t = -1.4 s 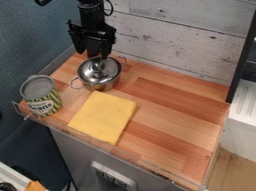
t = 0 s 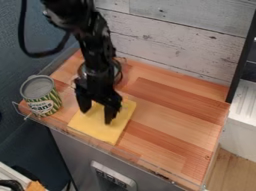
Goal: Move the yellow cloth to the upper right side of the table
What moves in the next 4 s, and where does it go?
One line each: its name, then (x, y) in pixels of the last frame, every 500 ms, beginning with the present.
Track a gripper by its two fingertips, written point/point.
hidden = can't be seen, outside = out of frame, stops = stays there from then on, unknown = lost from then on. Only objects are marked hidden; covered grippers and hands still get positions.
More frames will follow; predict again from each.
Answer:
yellow cloth: (103, 117) (128, 113) (153, 109) (178, 105) (182, 102) stops
black robot gripper: (84, 112)/(108, 124) (111, 108)/(135, 119) (138, 103)/(162, 114) (165, 99)/(190, 109) (166, 83)/(192, 91) (159, 74)/(186, 82) stops

